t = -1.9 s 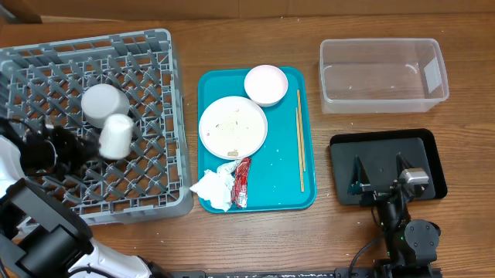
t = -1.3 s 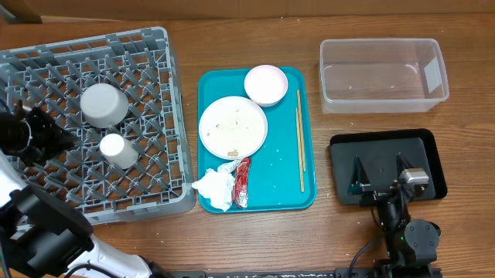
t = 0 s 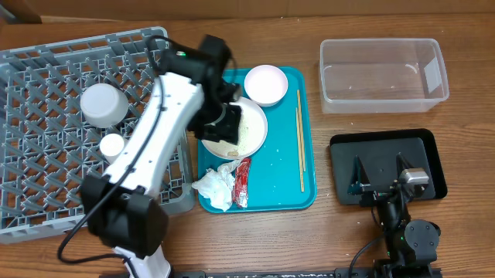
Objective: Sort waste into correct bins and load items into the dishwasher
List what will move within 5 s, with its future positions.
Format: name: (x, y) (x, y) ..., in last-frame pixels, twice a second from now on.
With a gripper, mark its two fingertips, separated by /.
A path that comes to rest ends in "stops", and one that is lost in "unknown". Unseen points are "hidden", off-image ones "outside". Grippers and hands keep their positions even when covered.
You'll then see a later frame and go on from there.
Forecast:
robot's left gripper: (222, 141)/(239, 143) (192, 135)/(211, 136) (84, 151)/(126, 127) (79, 145)/(118, 118) (73, 148)/(108, 117) (60, 150)/(98, 120) stops
robot's right gripper: (357, 157)/(396, 155) (357, 157)/(396, 155) (350, 158)/(386, 147) (373, 183)/(381, 152) (350, 131)/(369, 118) (251, 147)/(285, 135) (223, 184)/(256, 167) (243, 173)/(259, 174) (233, 190)/(250, 191) (230, 197)/(245, 198) (243, 198)/(243, 198)

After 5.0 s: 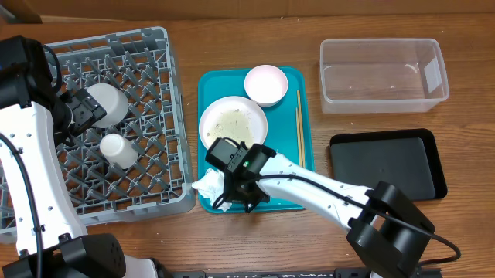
crumpled white napkin: (216, 187) (217, 187) (217, 187) (217, 187) (217, 187) (217, 187) (218, 189) (248, 165) (322, 102) (367, 63) (362, 69)
robot's right gripper: (243, 198)/(243, 198) (272, 151)/(272, 151) (362, 56)/(362, 56) (357, 31)/(382, 63) (269, 106)/(307, 116) (221, 174)/(248, 175) (222, 191)/(234, 192) (242, 177)/(242, 177) (309, 98)/(309, 98) (384, 44)/(384, 44) (356, 43)/(387, 65)

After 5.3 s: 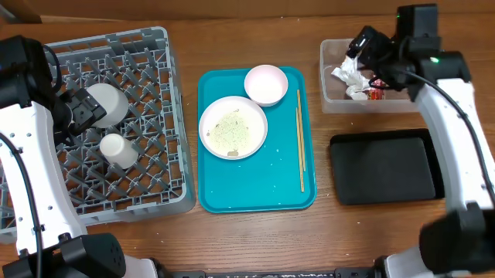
robot's left gripper: (58, 150)/(95, 119) (58, 150)/(95, 119) (58, 150)/(95, 119) (57, 150)/(95, 119) (54, 149)/(92, 119) (116, 121)/(144, 92) (222, 103)/(264, 107) (259, 64)/(291, 73) (265, 89)/(286, 96) (276, 96)/(293, 103) (280, 98)/(281, 98)
robot's right gripper: (351, 45)/(382, 67) (309, 65)/(340, 82) (257, 89)/(292, 94) (274, 81)/(312, 87) (409, 59)/(448, 84) (433, 61)/(471, 90) stops

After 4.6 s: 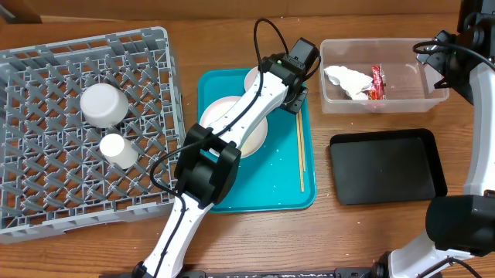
pink bowl: (266, 85) (261, 89) (254, 62) (204, 37) (179, 44) (154, 50) (134, 56) (133, 57) (133, 64) (142, 74) (144, 76)
white plate with crumbs: (233, 127) (234, 137) stops
robot's left gripper: (275, 96)/(291, 103) (280, 98)/(280, 98) (280, 66)/(280, 66) (210, 24)/(210, 24) (148, 24)/(148, 24) (140, 37)/(140, 37) (131, 45)/(131, 45) (124, 47)/(124, 47) (109, 57)/(109, 54) (92, 60)/(92, 54) (121, 47)/(139, 41)

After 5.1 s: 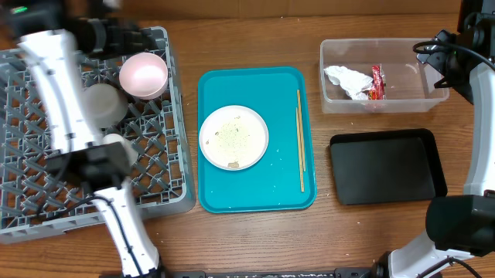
pink bowl: (144, 76) (144, 76) (144, 76) (144, 76) (146, 72) (131, 74) (89, 98) (100, 122) (98, 124) (87, 127) (81, 130)
robot's left gripper: (139, 48)/(162, 44) (163, 55)/(198, 60) (152, 72)/(182, 74) (168, 79)/(173, 80) (176, 69)/(177, 69) (127, 56)/(127, 56) (89, 81)/(89, 81) (93, 106)/(93, 106) (96, 107)/(96, 106) (82, 115)/(82, 115) (79, 117)/(79, 117)

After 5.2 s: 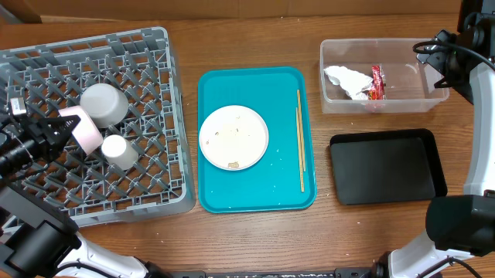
pink bowl: (81, 130) (79, 131) (68, 138) (63, 152) (63, 169) stops
robot's left gripper: (80, 118)/(80, 118) (79, 119)/(78, 119) (72, 140)/(71, 128) (67, 155)/(64, 139) (53, 174)/(54, 149) (63, 154)/(63, 154) (106, 102)/(126, 95) (195, 97)/(232, 104) (151, 106)/(194, 102) (45, 139)/(80, 108) (34, 151)/(64, 115)
robot's right gripper: (433, 61)/(471, 90) (433, 61)/(471, 90) (433, 61)/(471, 90) (433, 61)/(471, 90) (433, 61)/(471, 90) (433, 61)/(471, 90) (433, 61)/(471, 90) (433, 61)/(471, 90) (433, 61)/(471, 90) (433, 61)/(471, 90) (369, 44)/(397, 72)

